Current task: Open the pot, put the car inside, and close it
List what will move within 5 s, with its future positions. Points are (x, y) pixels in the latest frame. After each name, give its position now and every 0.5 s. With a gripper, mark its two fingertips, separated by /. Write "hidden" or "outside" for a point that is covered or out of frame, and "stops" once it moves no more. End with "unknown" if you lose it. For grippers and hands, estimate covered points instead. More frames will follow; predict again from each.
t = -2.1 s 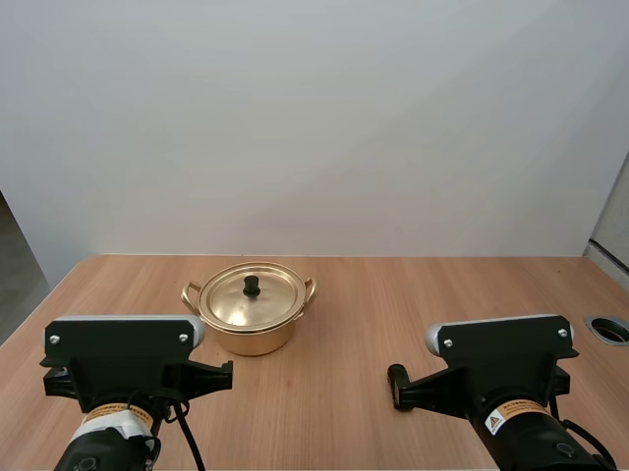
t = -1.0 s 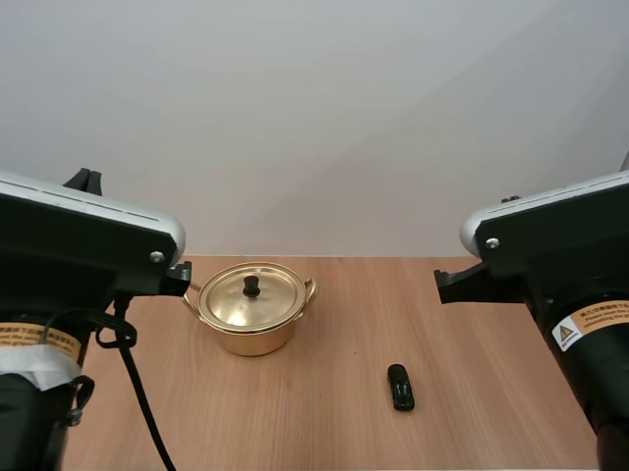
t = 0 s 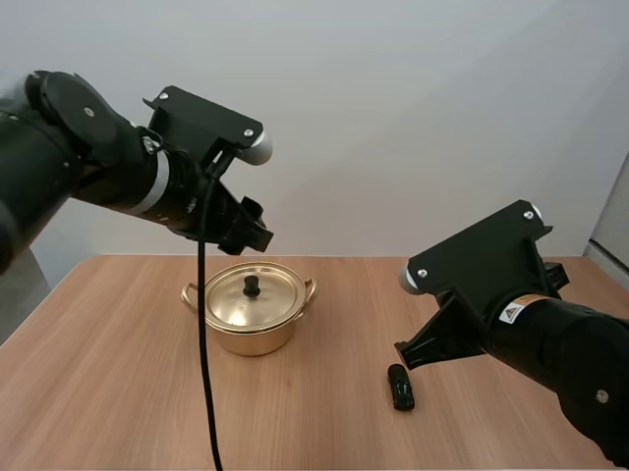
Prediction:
gold pot lid with black knob: (252, 296) (252, 296) (252, 296) (252, 296) (252, 296) (252, 296) (252, 296) (253, 253) (233, 151) (197, 30) (199, 33)
robot's left gripper: (212, 208)/(258, 234) (227, 258)/(267, 270) (232, 262)/(271, 273) (232, 274)/(269, 285) (239, 278)/(266, 285) (243, 273)/(270, 281) (244, 281)/(270, 289) (253, 272)/(266, 276) (205, 110)/(225, 113) (169, 5)/(199, 11) (173, 10)/(202, 15)
robot's right gripper: (445, 298)/(445, 298) (448, 299)/(448, 299) (452, 299)/(452, 299) (457, 298)/(457, 298) (457, 298)/(457, 298) (457, 298)/(457, 298) (459, 299)/(459, 299) (458, 300)/(458, 300) (415, 326)/(444, 316) (389, 362)/(422, 354) (384, 371)/(419, 361)

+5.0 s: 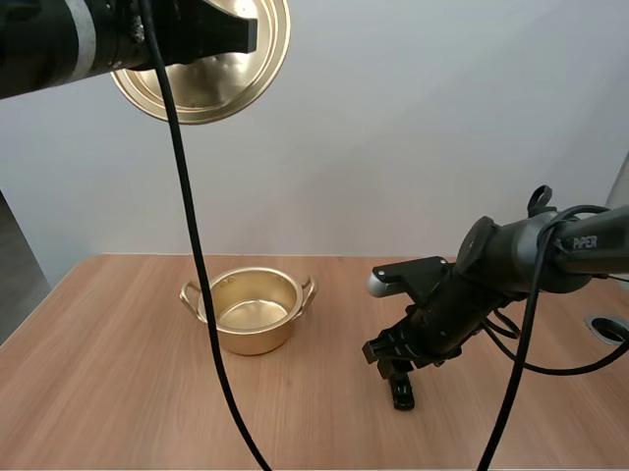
gold pot lid with black knob: (199, 33) (196, 33) (191, 37) (188, 22) (190, 0) (198, 0) (202, 1) (198, 22) (224, 117) (259, 229) (266, 281)
black toy car: (401, 387) (402, 387) (402, 344) (345, 292) (267, 267) (258, 296) (247, 322) (237, 330) stops
robot's left gripper: (173, 10)/(202, 15) (173, 10)/(202, 15) (178, 17)/(207, 22) outside outside outside outside outside (209, 97)/(230, 104) (259, 211)/(273, 217) (262, 262)/(273, 270)
robot's right gripper: (384, 371)/(419, 361) (388, 383)/(421, 373) (397, 380)/(415, 372) (344, 275)/(361, 266) (246, 275)/(262, 262) (241, 298)/(256, 287) (240, 307)/(260, 292) (297, 212)/(297, 212) (427, 174)/(427, 174) (469, 177)/(469, 177) (468, 182)/(468, 182)

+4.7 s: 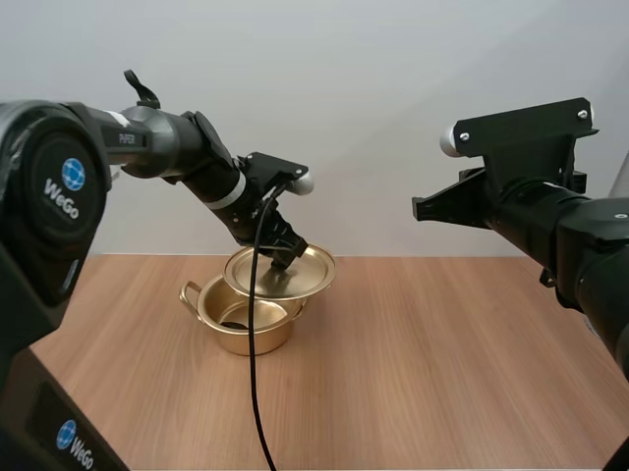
gold pot lid with black knob: (279, 272) (257, 287) (258, 292) stops
robot's left gripper: (281, 253)/(293, 259) (263, 271)/(273, 280) (253, 283)/(264, 291) (264, 289)/(275, 296) (255, 235)/(289, 251) (159, 183)/(212, 185) (163, 257)/(222, 254) (125, 257)/(196, 259) (136, 282)/(204, 282) stops
robot's right gripper: (469, 178)/(469, 178) (468, 182)/(468, 182) (468, 184)/(468, 184) (468, 184)/(468, 184) (467, 186)/(467, 186) (440, 199)/(440, 199) (434, 201)/(434, 201) (432, 220)/(432, 220) (454, 255)/(454, 255) (453, 321)/(453, 321) (425, 310)/(425, 310)

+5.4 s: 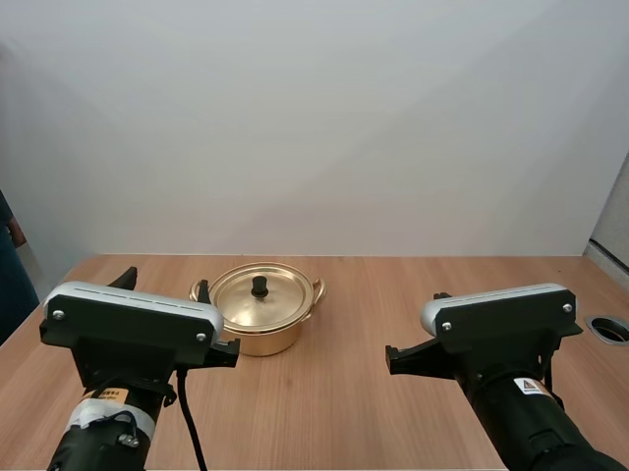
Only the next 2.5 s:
robot's left gripper: (135, 279)/(203, 290) (156, 313)/(217, 332) (148, 331)/(211, 334) (178, 334)/(183, 333) stops
robot's right gripper: (443, 304)/(443, 304) (430, 327)/(430, 327) (442, 344)/(442, 344) (458, 346)/(458, 346) stops

